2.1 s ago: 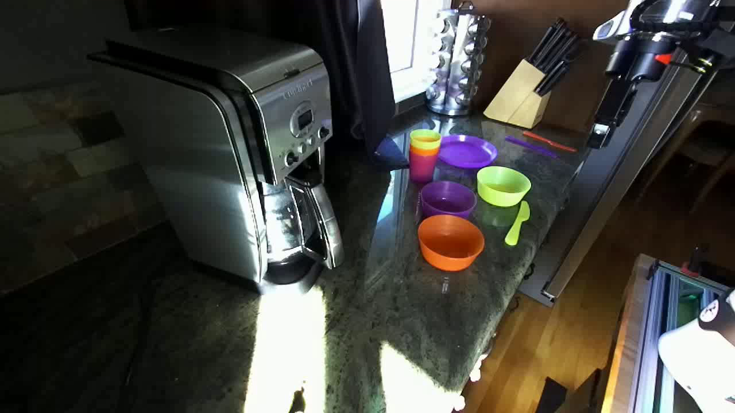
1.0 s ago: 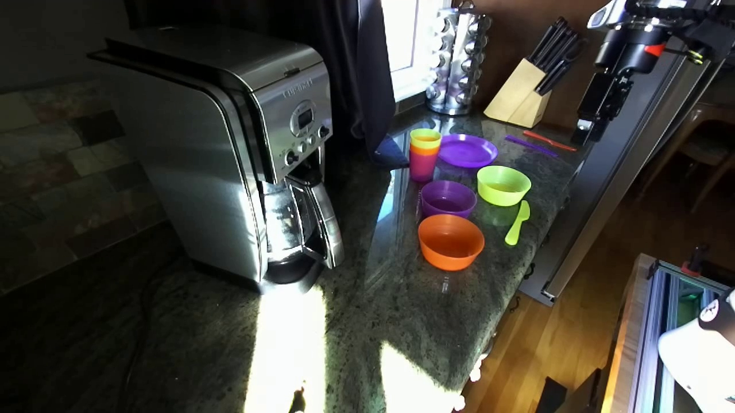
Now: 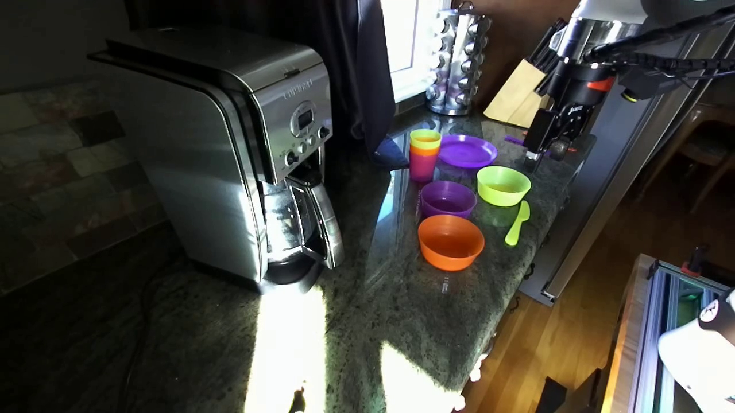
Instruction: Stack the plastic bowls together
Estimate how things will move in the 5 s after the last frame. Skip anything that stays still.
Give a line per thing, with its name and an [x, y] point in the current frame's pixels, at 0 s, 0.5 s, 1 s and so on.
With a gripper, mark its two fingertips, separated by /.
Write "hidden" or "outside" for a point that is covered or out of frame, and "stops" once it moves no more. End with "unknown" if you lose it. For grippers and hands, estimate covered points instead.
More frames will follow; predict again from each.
orange plastic bowl: [450, 242] [450, 242] [450, 242] [450, 242] [450, 242] [450, 242] [446, 240] [448, 224] [454, 206] [460, 193] [464, 185]
gripper: [553, 160]/[529, 171] [554, 166]/[531, 180] [537, 189]/[516, 207] [505, 203]/[483, 221] [488, 217]/[469, 230] [473, 229]/[468, 232] [463, 226]/[462, 226] [463, 211]/[462, 212] [474, 183]/[473, 183] [485, 171]/[484, 171] [485, 179]/[484, 179]

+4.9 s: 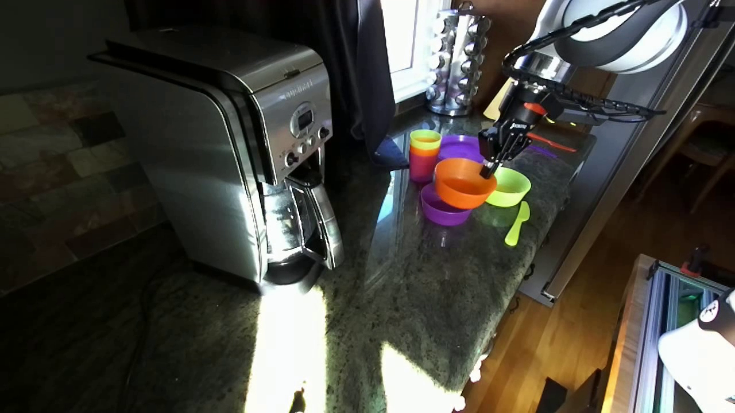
orange plastic bowl: [465, 184] [460, 188] [457, 188] [449, 198] [450, 198] [448, 200] [454, 197] [471, 185] [490, 176] [509, 166] [519, 161]
purple plastic bowl: [447, 203] [447, 203] [448, 203] [449, 203] [449, 203] [447, 204] [452, 202] [470, 191] [488, 181] [507, 172] [517, 167]
gripper: [485, 177]/[484, 177] [480, 183]/[479, 183] [478, 185]/[477, 185] [480, 187]/[466, 187] [482, 195]/[458, 195] [470, 203]/[464, 203] [469, 195]/[467, 195] [501, 184]/[499, 184] [535, 167]/[533, 167] stops

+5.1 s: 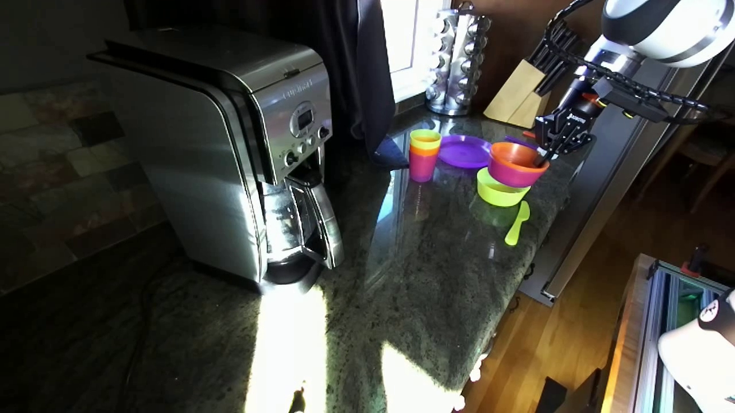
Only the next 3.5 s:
orange plastic bowl: [518, 162] [514, 163] [510, 166] [507, 173] [504, 180] stops
purple plastic bowl: [516, 168] [512, 168] [509, 171] [506, 177] [503, 184] stops
gripper: [539, 167]/[537, 167] [535, 169]/[533, 168] [531, 172]/[530, 171] [533, 174]/[521, 170] [542, 163]/[513, 156] [563, 148]/[536, 152] [571, 126]/[556, 142] [566, 111]/[555, 131]

